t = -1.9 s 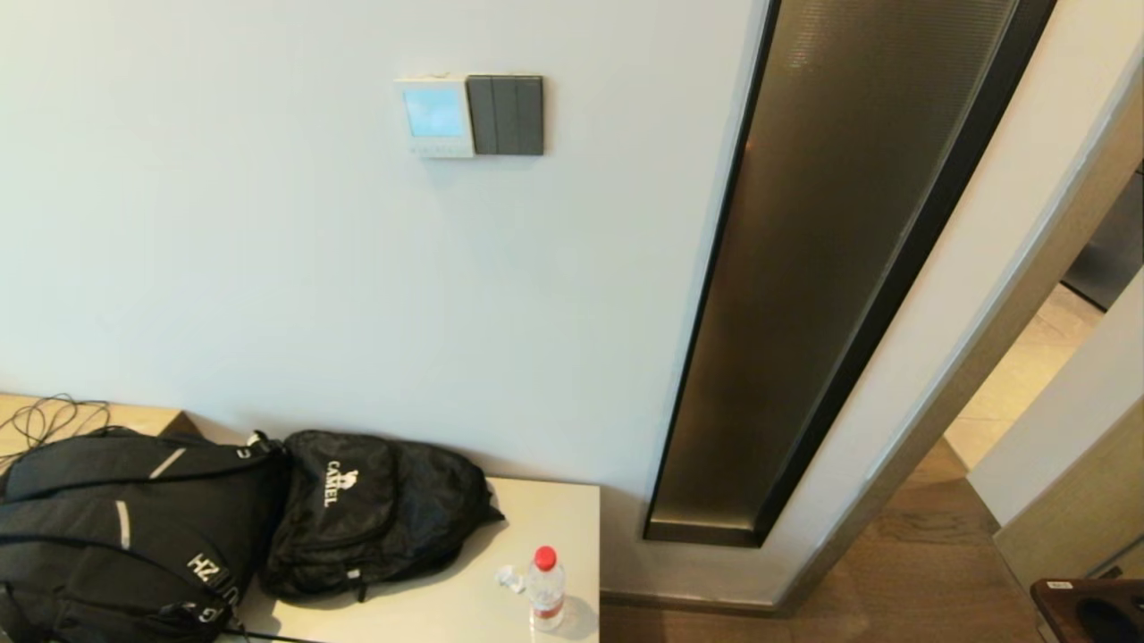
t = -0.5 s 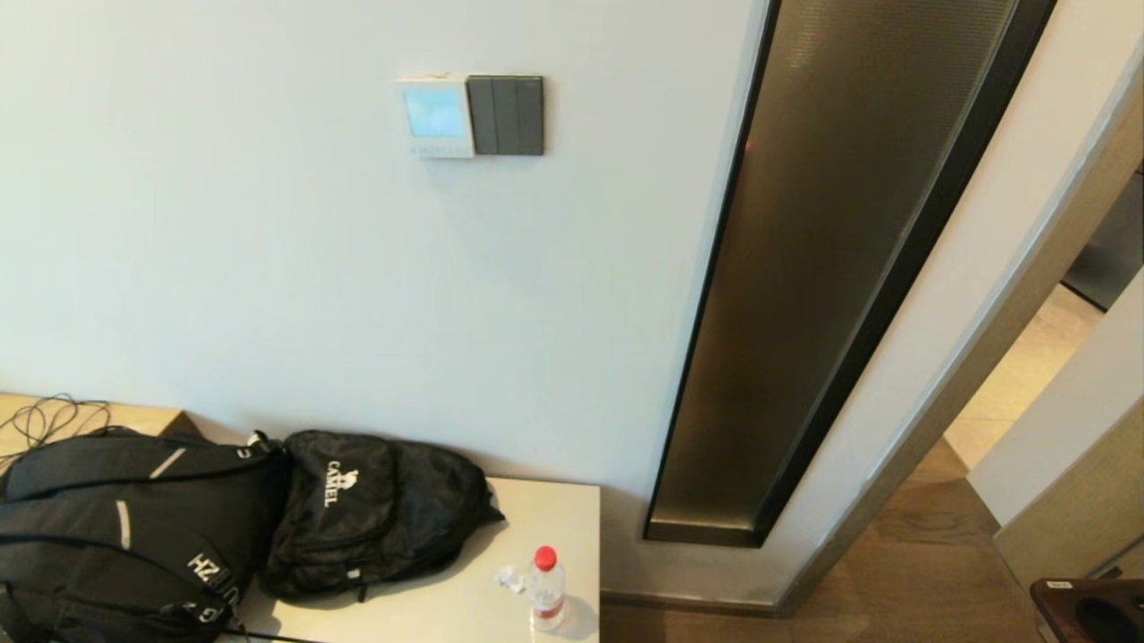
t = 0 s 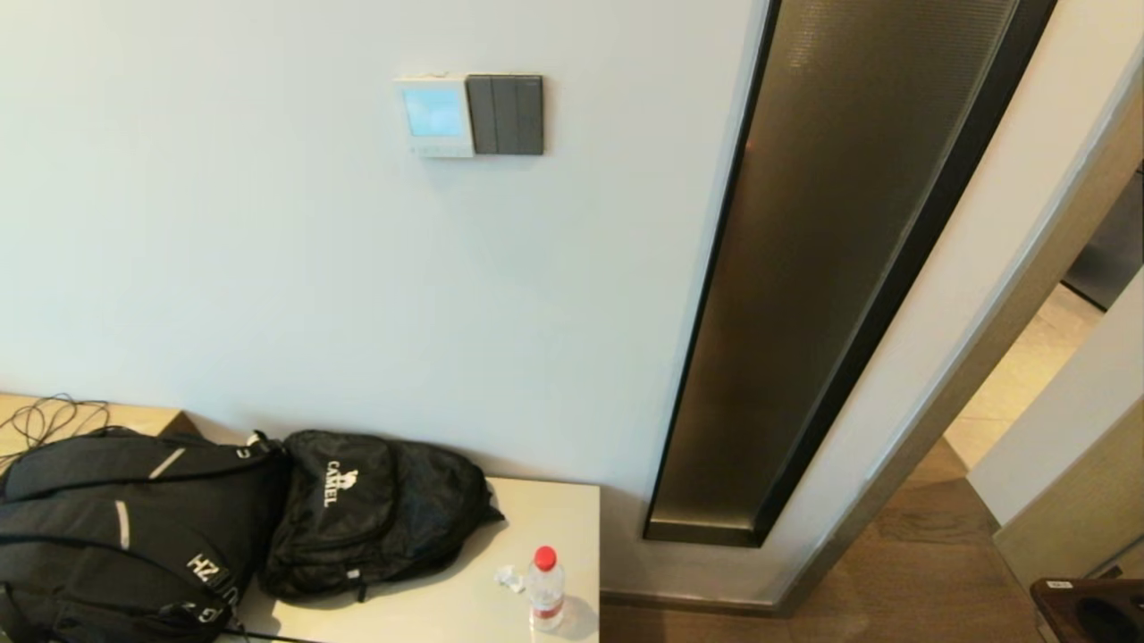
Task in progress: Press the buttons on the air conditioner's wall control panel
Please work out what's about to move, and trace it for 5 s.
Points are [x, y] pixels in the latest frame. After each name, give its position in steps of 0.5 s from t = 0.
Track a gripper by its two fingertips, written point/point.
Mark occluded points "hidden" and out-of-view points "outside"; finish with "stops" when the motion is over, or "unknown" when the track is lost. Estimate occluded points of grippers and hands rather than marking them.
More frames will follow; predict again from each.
robot's left gripper: outside [140, 83]/[142, 83] [320, 92]/[322, 92] [410, 117]/[412, 117] [456, 136]/[457, 137] [468, 130]/[470, 130] [474, 146]/[475, 146] [456, 142]/[458, 142] [451, 132]/[453, 132] [444, 143]/[446, 143] [445, 141]/[446, 141]

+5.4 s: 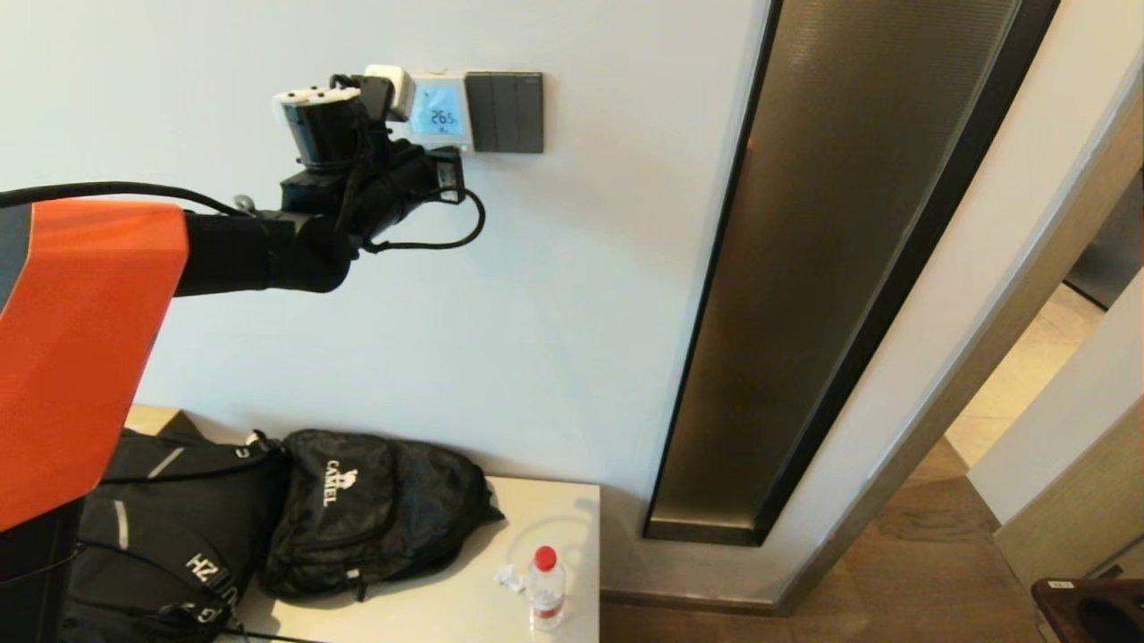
robot's left gripper: [449, 140]/[450, 140] [439, 141]/[441, 142] [436, 141]/[437, 142] [438, 138]/[439, 138] [440, 139]/[441, 139] [436, 145]/[438, 145] [439, 141]/[440, 142] [446, 142]/[447, 142] [442, 143]/[443, 144] [412, 150]/[413, 151] [306, 216]/[308, 216]

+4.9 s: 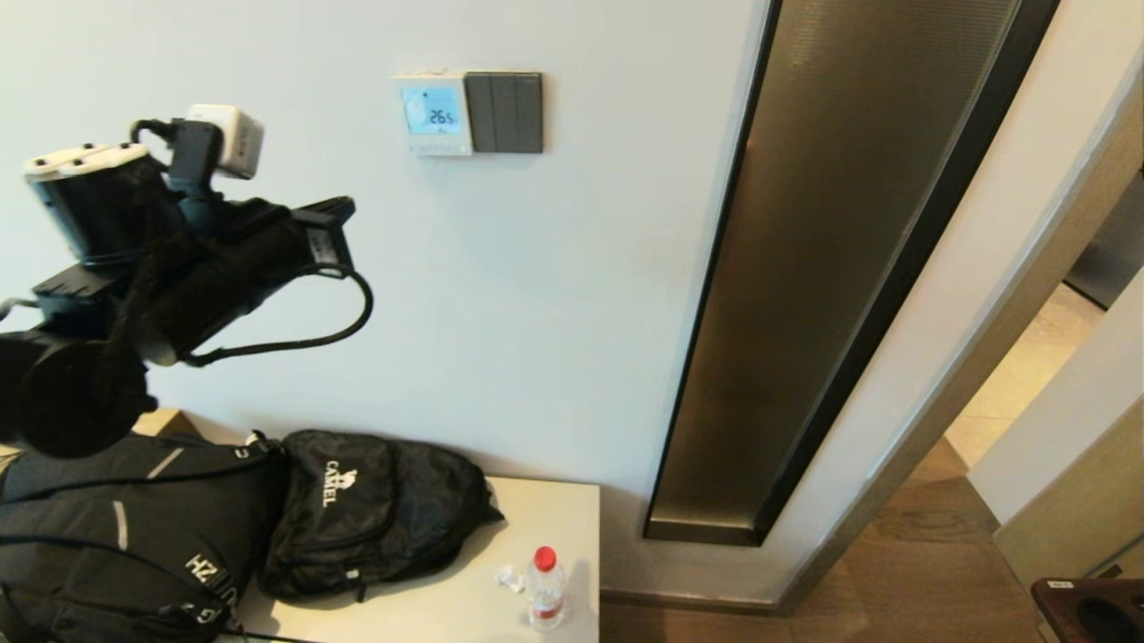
robot's left gripper: [341, 190]/[343, 190] [186, 311]/[188, 311] outside/[3, 492] outside outside outside outside outside outside outside outside

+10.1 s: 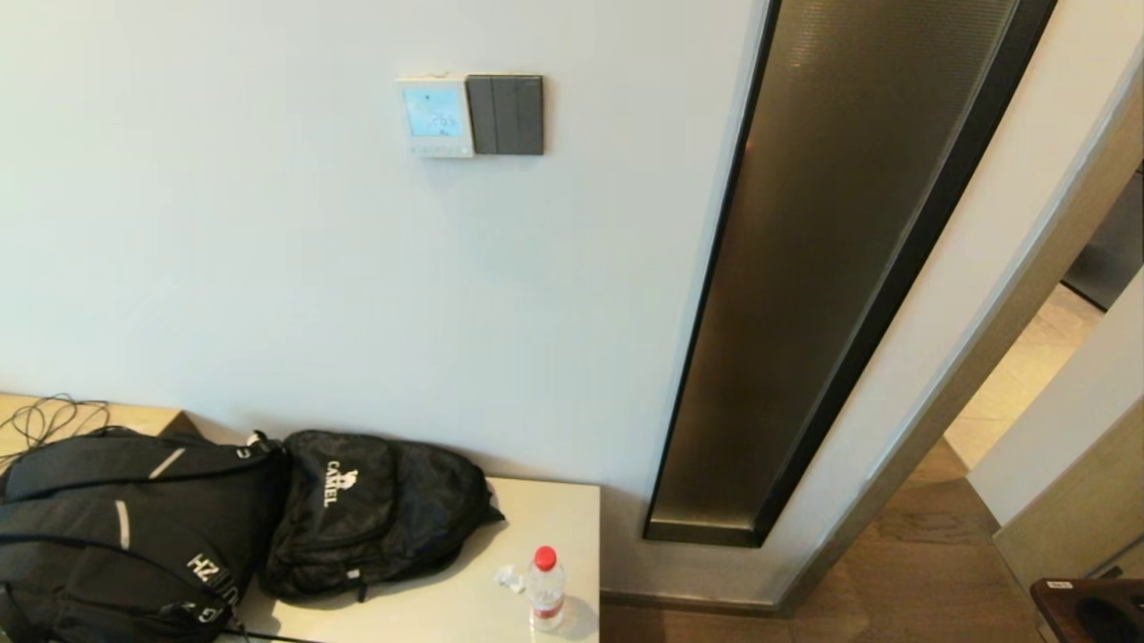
robot's left gripper: outside [183, 172]/[185, 172] [376, 154]/[378, 154] [444, 143]/[446, 143] [482, 147]/[484, 147] [484, 154]/[486, 154] [478, 144]/[480, 144] [459, 141]/[461, 141] [458, 138]/[460, 138] [453, 142]/[454, 142] [365, 213]/[367, 213]

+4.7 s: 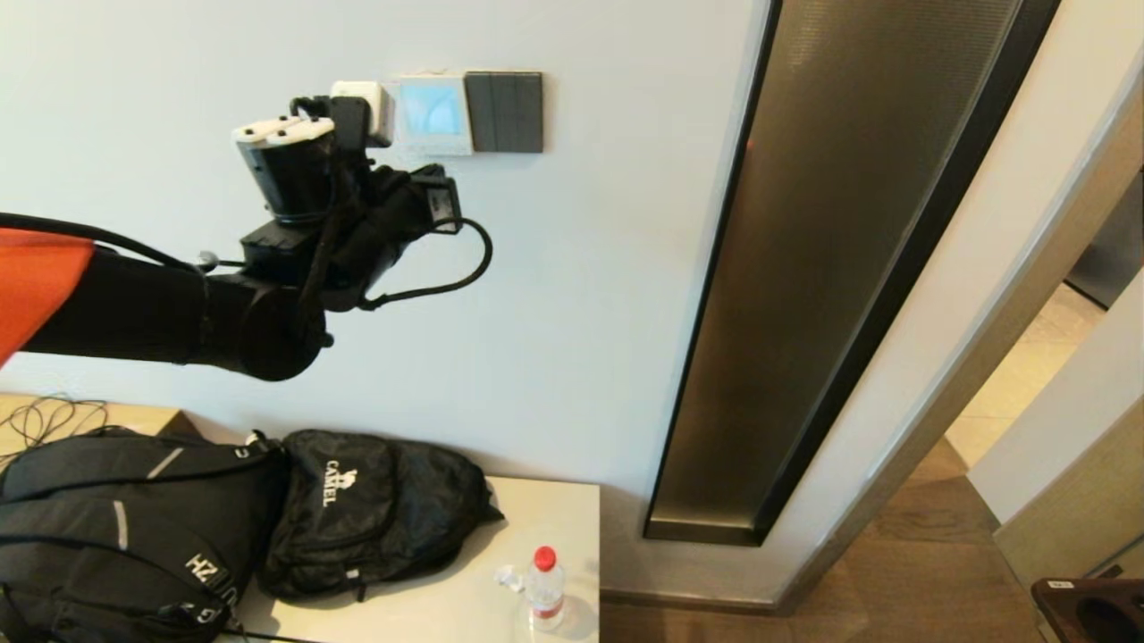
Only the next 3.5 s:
robot's left gripper: [437, 157]/[439, 157] [306, 248]/[308, 248] [122, 379]/[125, 379] [59, 503]/[62, 503] [22, 641]/[25, 641] outside outside outside

